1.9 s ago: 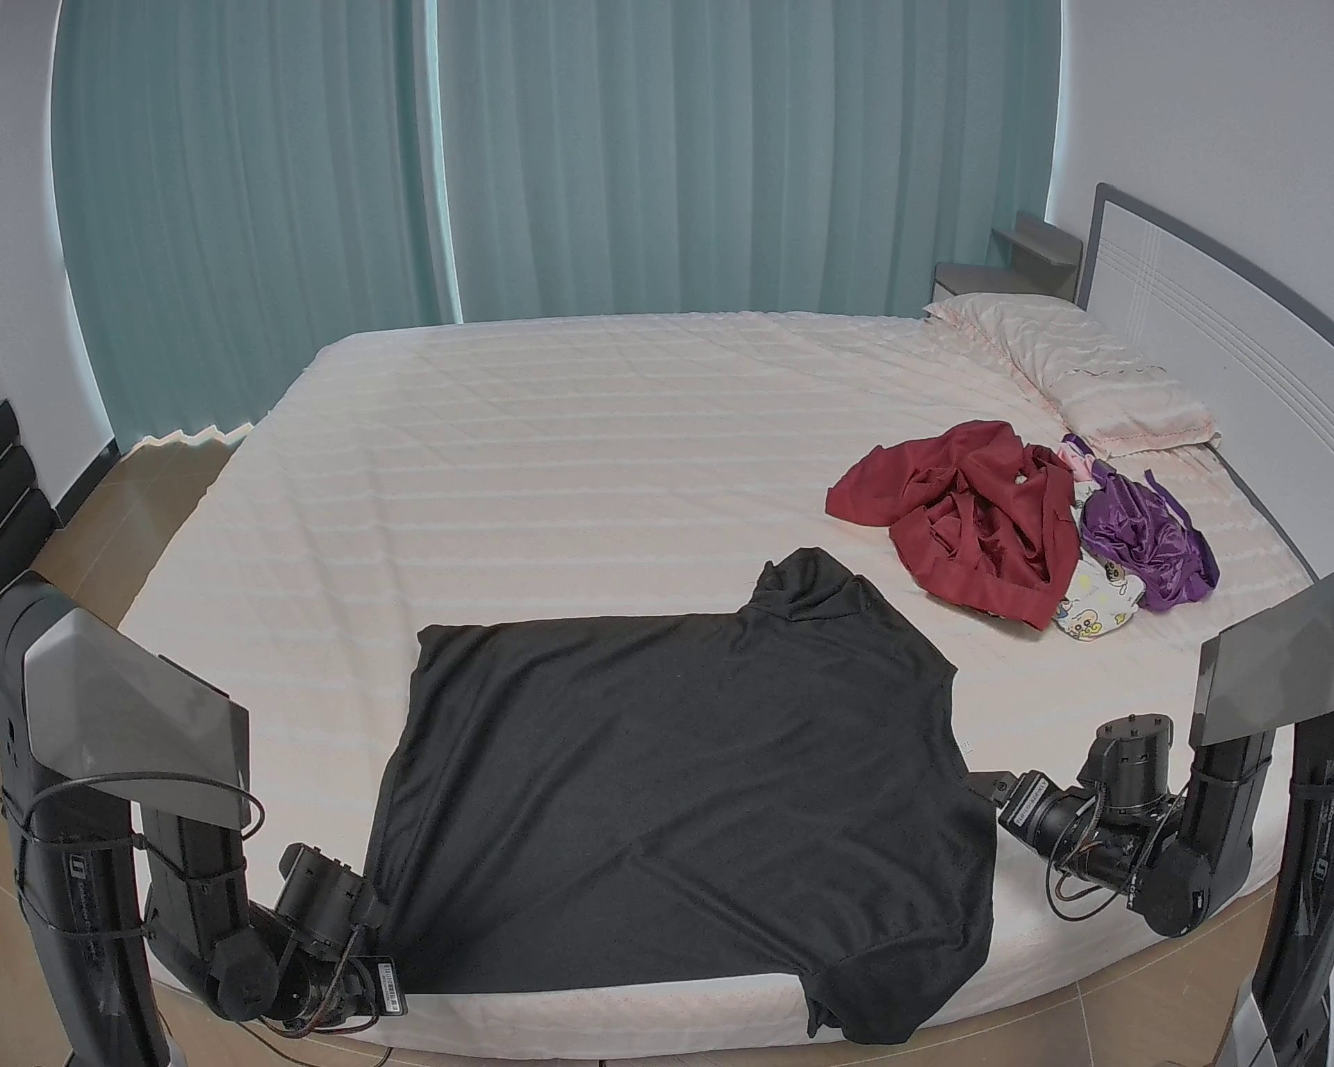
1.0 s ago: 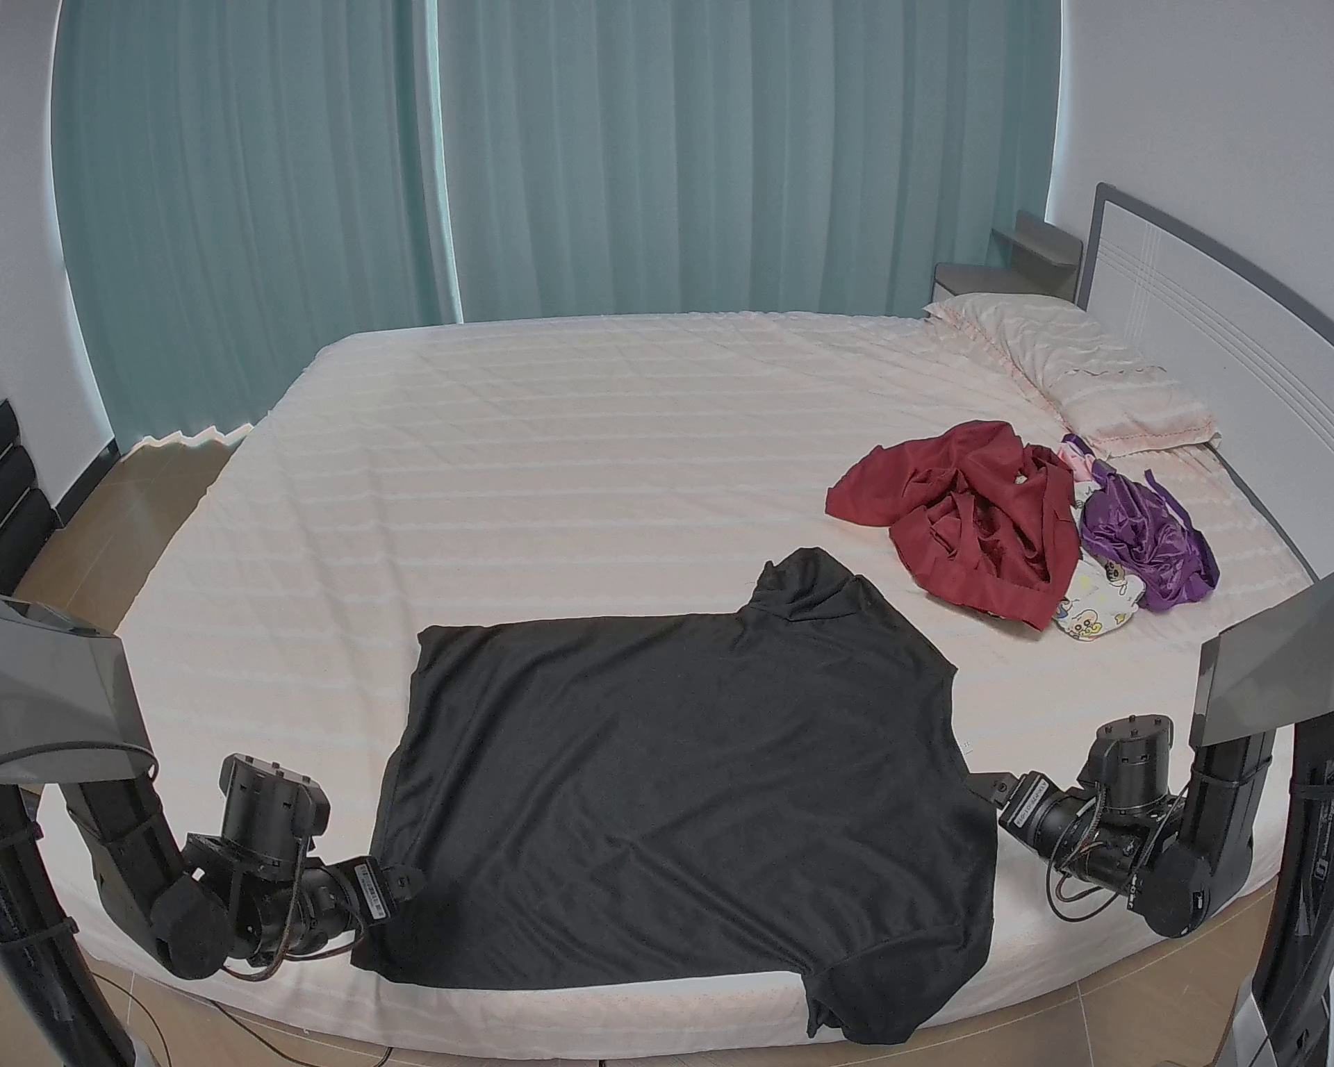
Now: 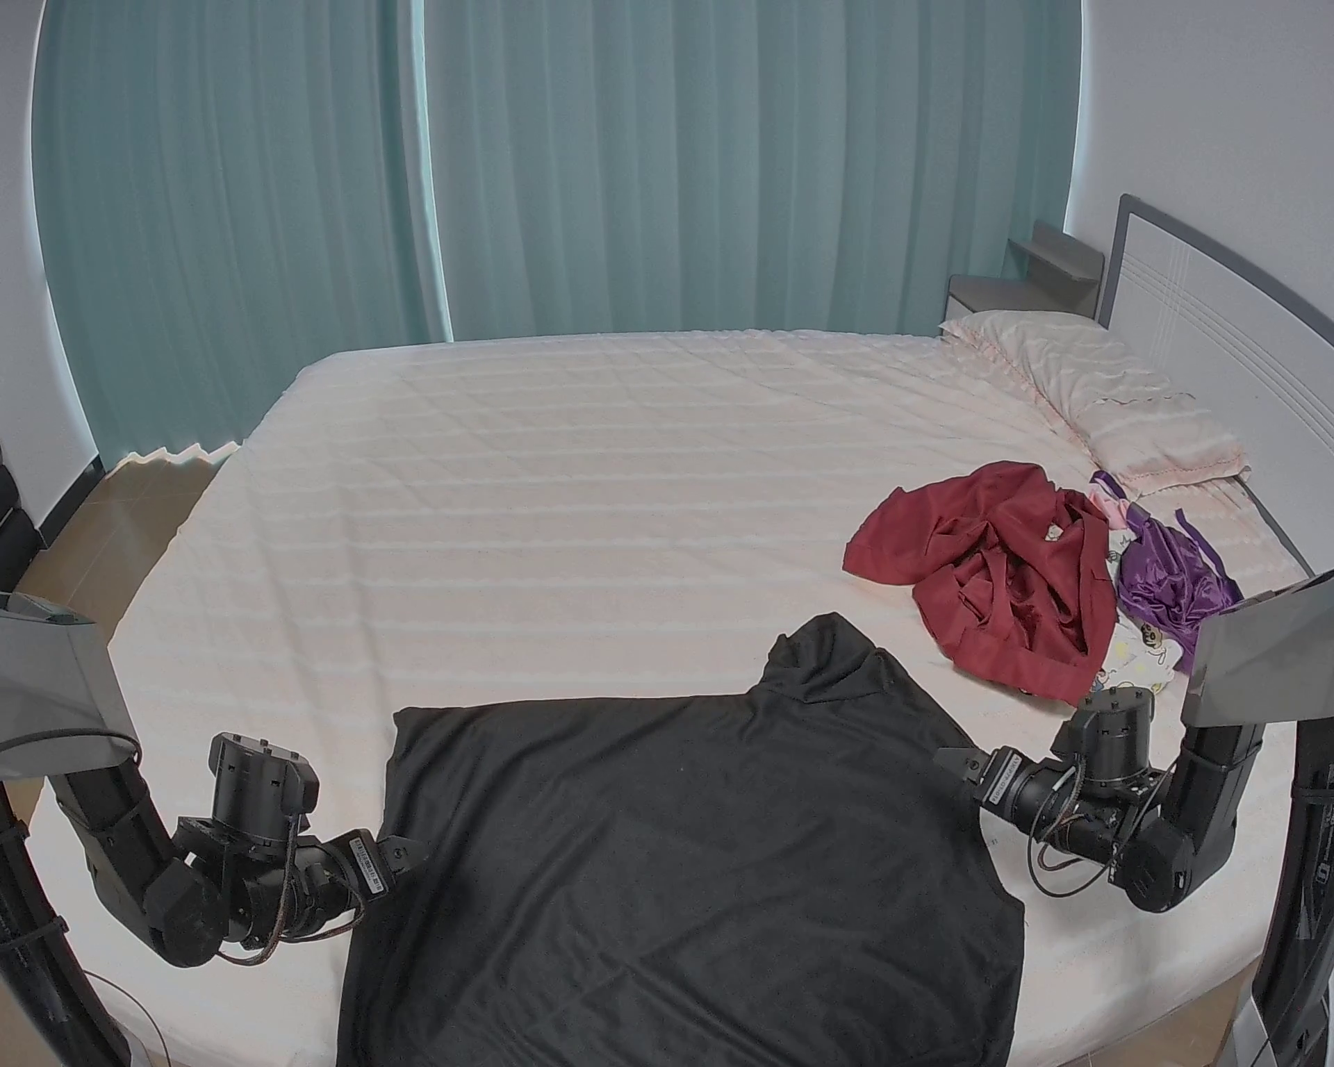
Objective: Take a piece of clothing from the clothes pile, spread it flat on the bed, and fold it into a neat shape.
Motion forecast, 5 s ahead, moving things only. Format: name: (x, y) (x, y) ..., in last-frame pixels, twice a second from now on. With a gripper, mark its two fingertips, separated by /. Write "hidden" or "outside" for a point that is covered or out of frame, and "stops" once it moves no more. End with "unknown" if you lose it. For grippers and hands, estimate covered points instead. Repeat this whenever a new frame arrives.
black t-shirt: (696, 898) (686, 902) (686, 902) (686, 902) (688, 901) (698, 892) (698, 892) (696, 867) (692, 808) (692, 775) (692, 775)
robot's left gripper: (338, 887)/(421, 853) (367, 905)/(442, 859) (390, 924)/(456, 866) (396, 937)/(460, 878) (395, 941)/(459, 883) (395, 942)/(459, 883) (395, 942)/(459, 883) (390, 954)/(456, 898) (368, 967)/(443, 921) (343, 956)/(422, 919) (347, 940)/(427, 908)
robot's right gripper: (941, 754)/(1003, 794) (887, 641)/(952, 679) (845, 629)/(912, 656) (830, 625)/(893, 657) (867, 637)/(870, 639) (904, 615)/(907, 618) (881, 615)/(939, 656) (914, 682)/(976, 725) (957, 754)/(1014, 805) (967, 790)/(1020, 841) (960, 797)/(1014, 846)

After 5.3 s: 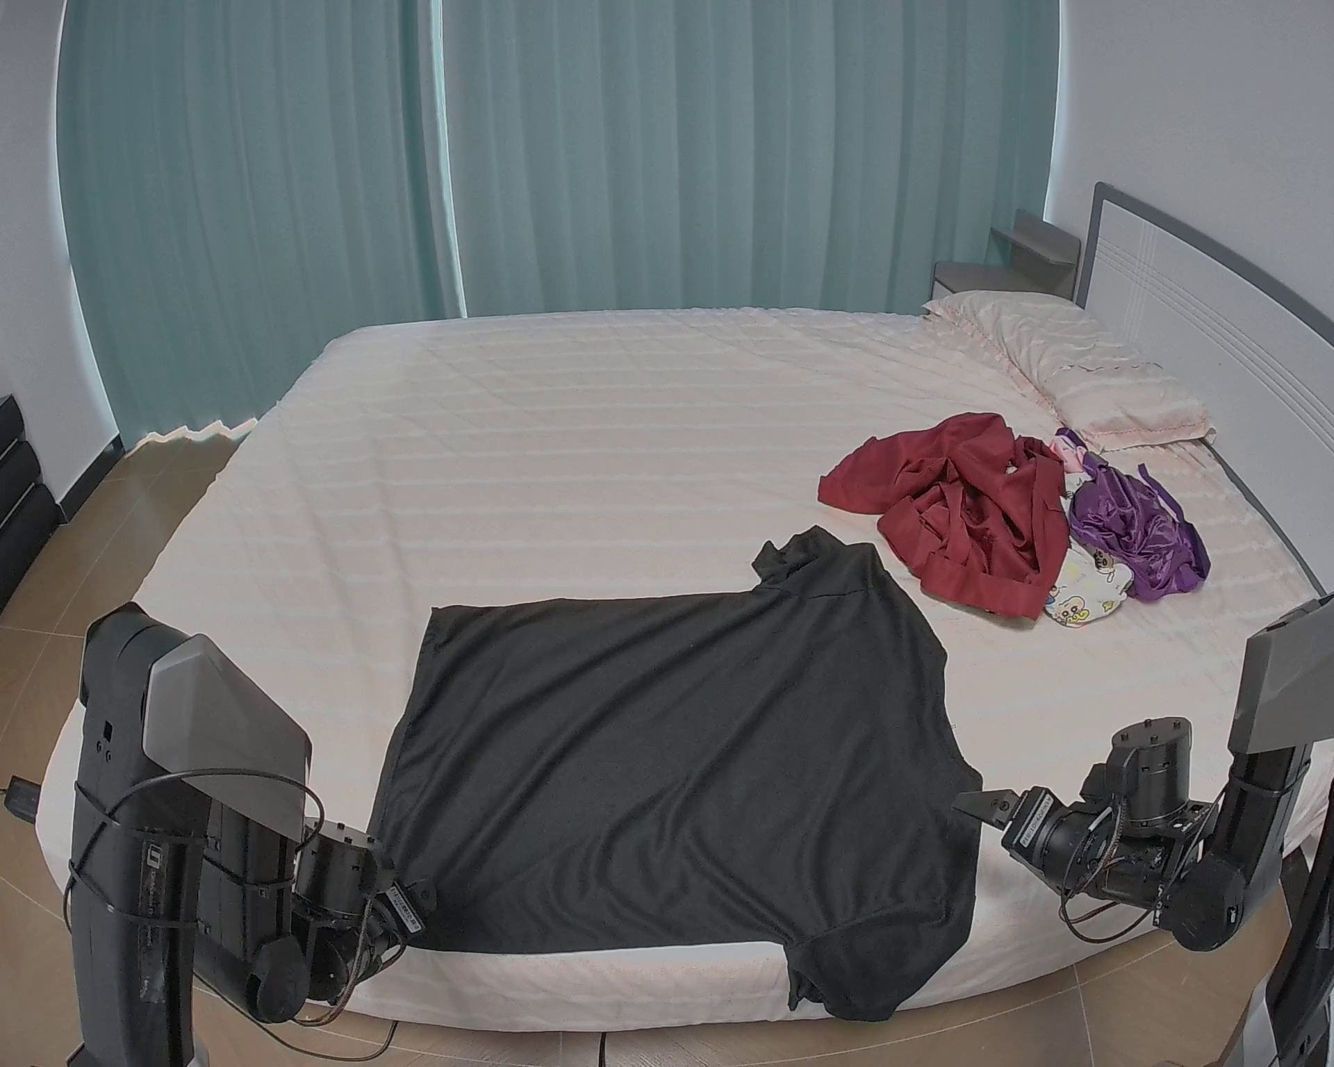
black t-shirt: (692, 775) (692, 775) (690, 770) (688, 764) (688, 756) (688, 748) (688, 746) (688, 746) (688, 746) (690, 748) (696, 775)
robot's left gripper: (349, 924)/(425, 889) (367, 911)/(371, 909) (370, 910)/(375, 907) (367, 914)/(372, 911) (370, 921)/(374, 918) (370, 921)/(374, 919) (370, 922)/(374, 919) (370, 922)/(374, 919) (369, 922)/(374, 919) (369, 921)/(374, 919) (354, 950)/(359, 948)
robot's right gripper: (959, 800)/(1014, 848) (953, 812)/(1011, 855) (924, 808)/(986, 839) (949, 730)/(952, 732) (929, 671)/(950, 677) (956, 682)/(1018, 708) (957, 815)/(1021, 846) (923, 886)/(995, 905) (910, 907)/(981, 926) (959, 926)/(963, 927) (1019, 935)/(1023, 936)

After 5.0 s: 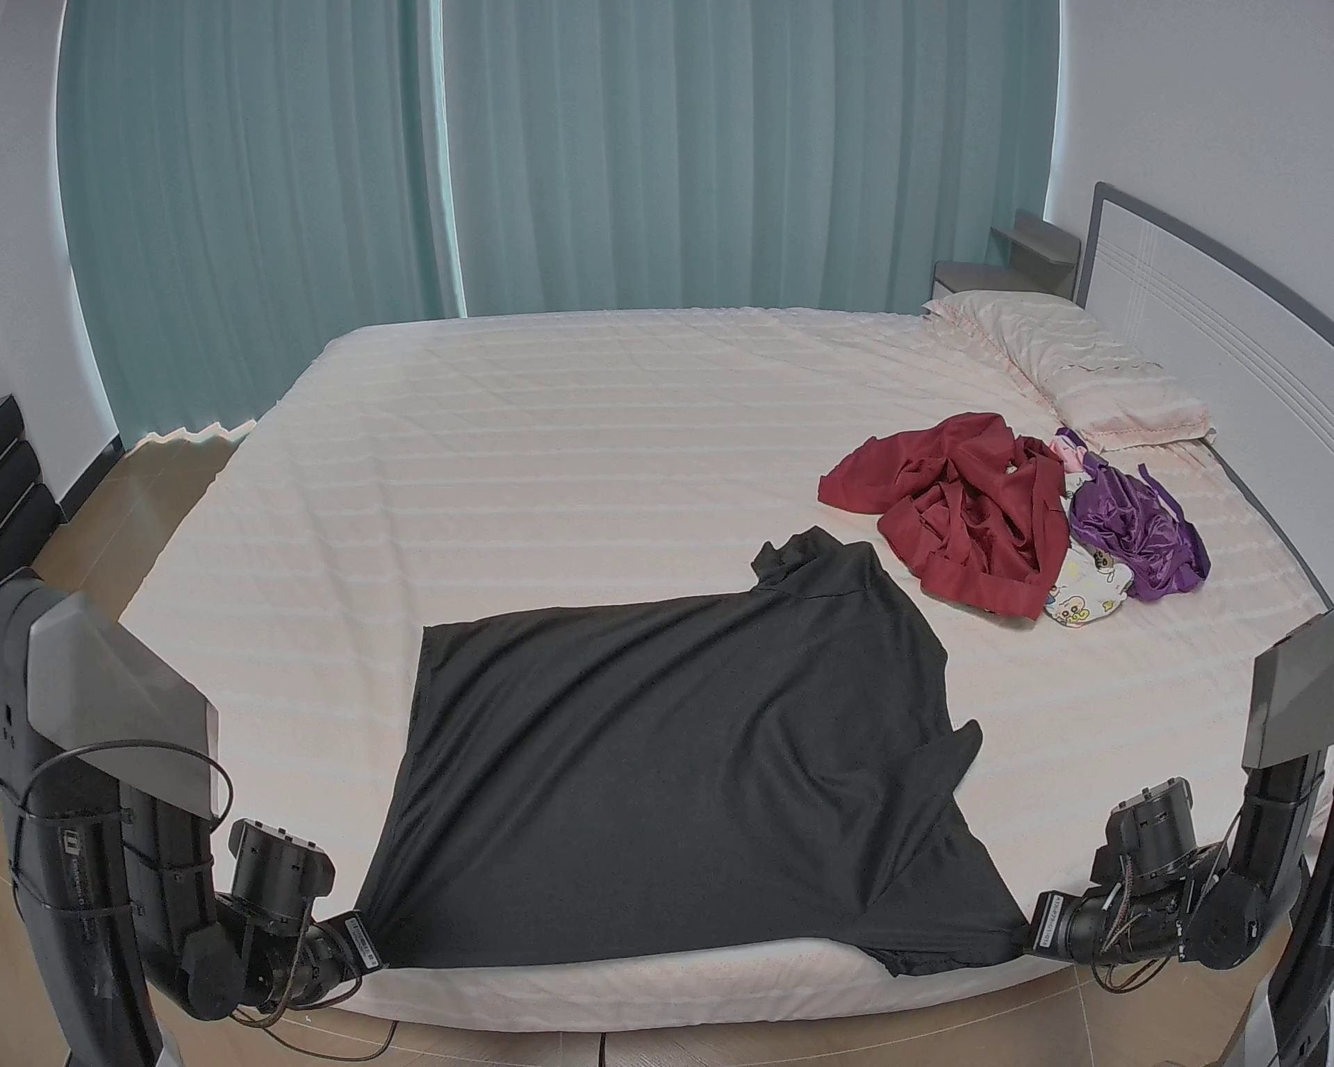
black t-shirt: (696, 775) (694, 809) (690, 816) (690, 803) (694, 772) (698, 763) stops
robot's left gripper: (354, 950)/(359, 948) (363, 1004)/(369, 1004) (356, 1031)/(363, 1031) (352, 955)/(358, 954) (358, 867)/(363, 865) (369, 824)/(374, 821) (372, 813)/(377, 810) (381, 798)/(386, 795) (370, 813)/(416, 788) (354, 842)/(421, 786) (366, 857)/(422, 787)
robot's right gripper: (1019, 935)/(1023, 936) (1053, 958)/(1058, 959) (1067, 967)/(1071, 967) (1078, 870)/(1082, 871) (1066, 773)/(1070, 775) (1029, 721)/(1033, 722) (986, 708)/(990, 710) (970, 700)/(974, 701) (954, 700)/(971, 708) (927, 660)/(980, 722) (894, 665)/(948, 727)

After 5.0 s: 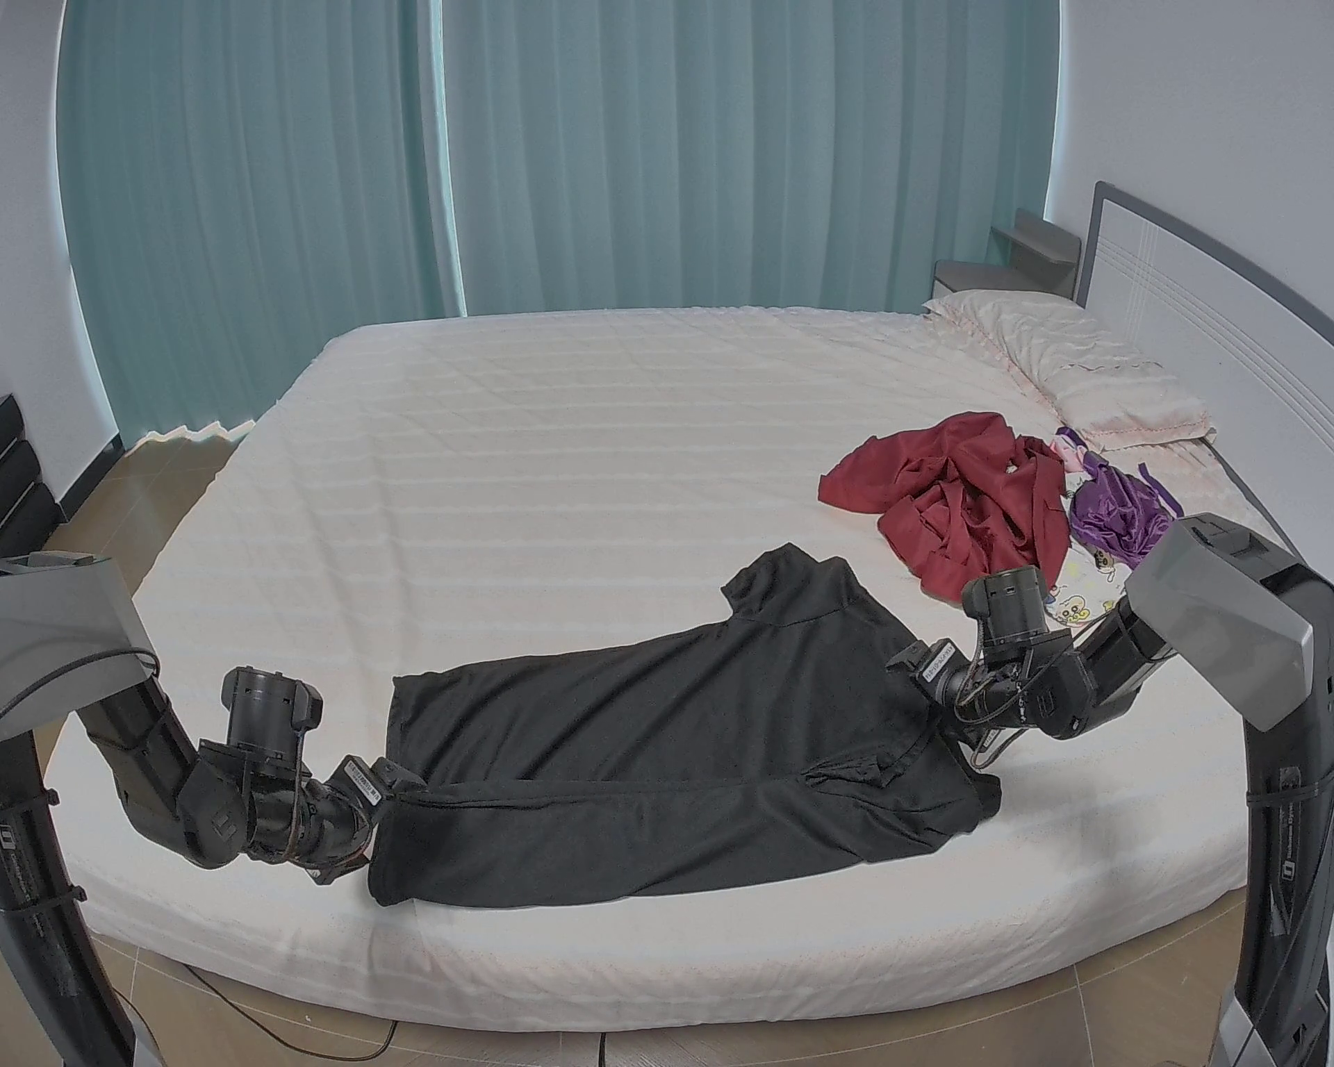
robot's right gripper: (894, 665)/(948, 727) (908, 702)/(922, 716) (925, 703)/(928, 706) (947, 714)/(950, 717) (954, 753)/(958, 756) (930, 803)/(994, 834) (913, 780)/(991, 821) (906, 776)/(973, 814) (948, 787)/(952, 789) (932, 742)/(983, 778) (926, 738)/(991, 791)

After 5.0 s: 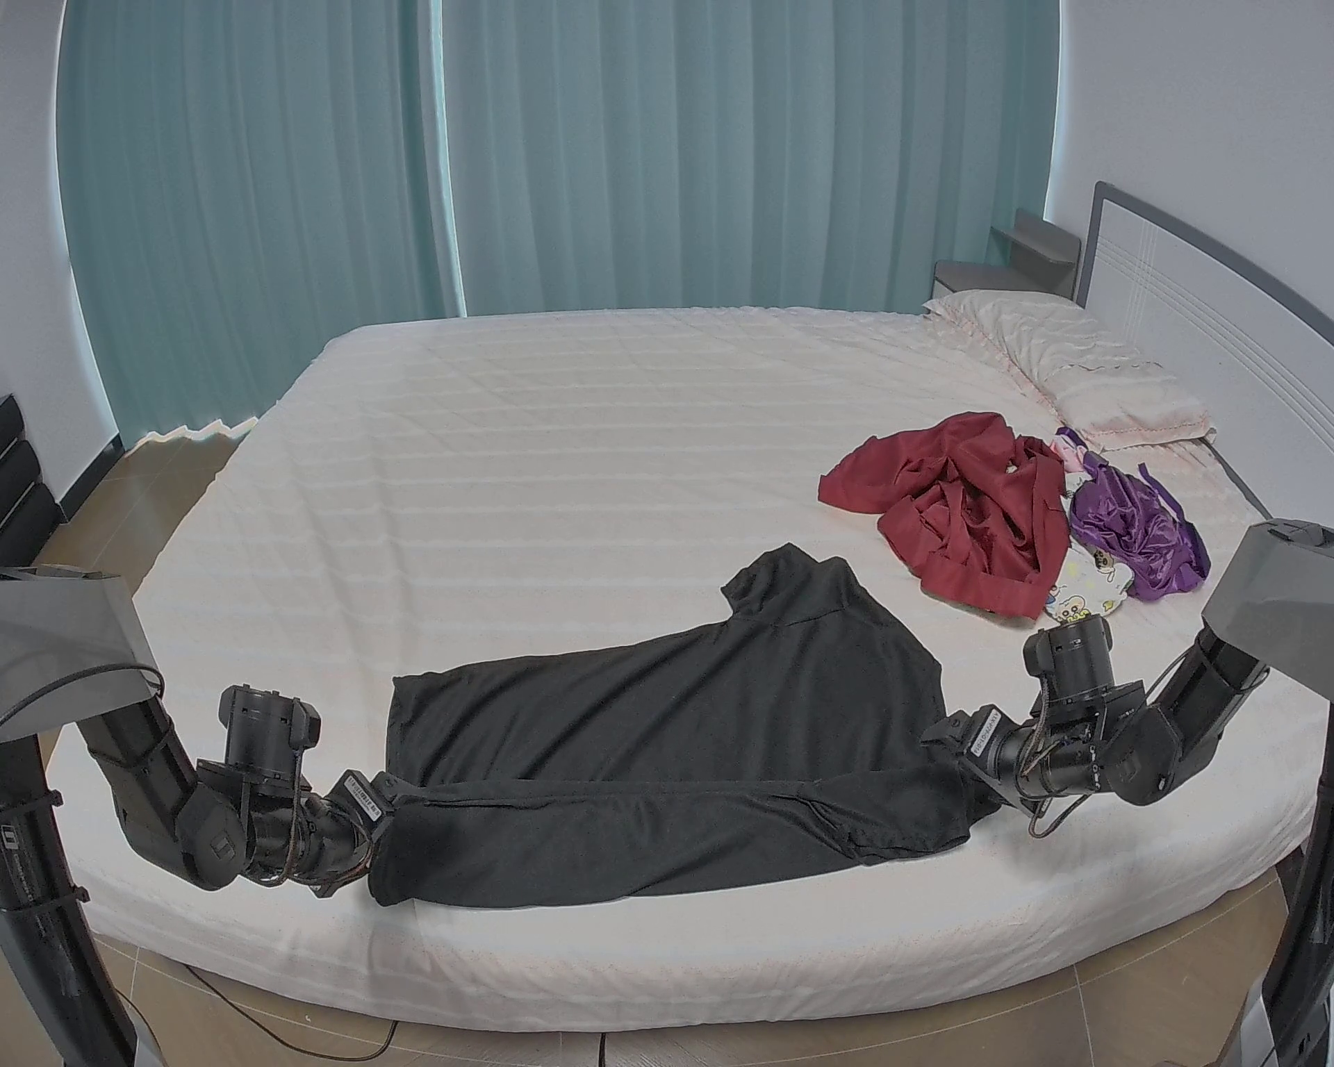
robot's right gripper: (926, 738)/(991, 791) (836, 792)/(911, 845) (793, 809)/(876, 850) (790, 802)/(873, 838) (823, 819)/(846, 828) (846, 834)/(851, 836) (847, 849)/(856, 851) (852, 799)/(939, 823) (913, 754)/(987, 788) (896, 752)/(972, 785) (883, 765)/(959, 796)

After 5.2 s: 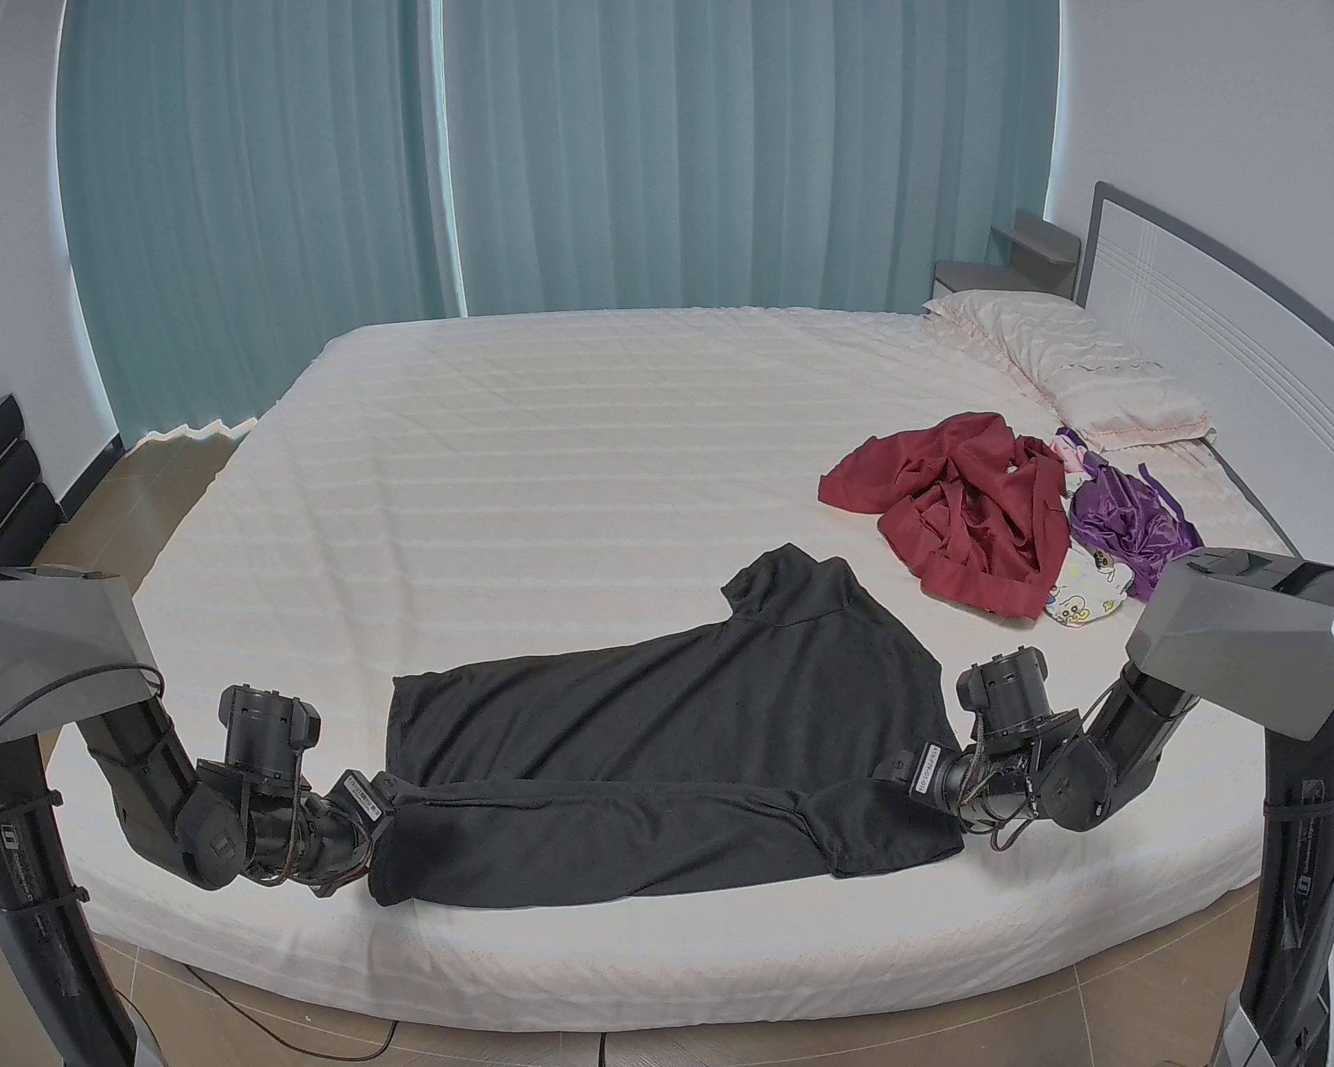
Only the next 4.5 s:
black t-shirt: (692, 757) (692, 757) (692, 757) (692, 757) (692, 764) (694, 795) stops
robot's left gripper: (367, 867)/(422, 799) (367, 867)/(422, 799) (367, 866)/(422, 798) (364, 820)/(428, 763) (370, 821)/(432, 760) (374, 831)/(438, 775) (359, 825)/(433, 790) (362, 844)/(436, 811) (390, 835)/(395, 833) (382, 843)/(386, 841)
robot's right gripper: (881, 771)/(954, 800) (930, 784)/(934, 786) (939, 787)/(960, 797) (924, 769)/(995, 802) (938, 776)/(1008, 810) (940, 779)/(1010, 811) (941, 783)/(1011, 815) (941, 787)/(1012, 815) (923, 795)/(992, 813) (900, 819)/(967, 825)

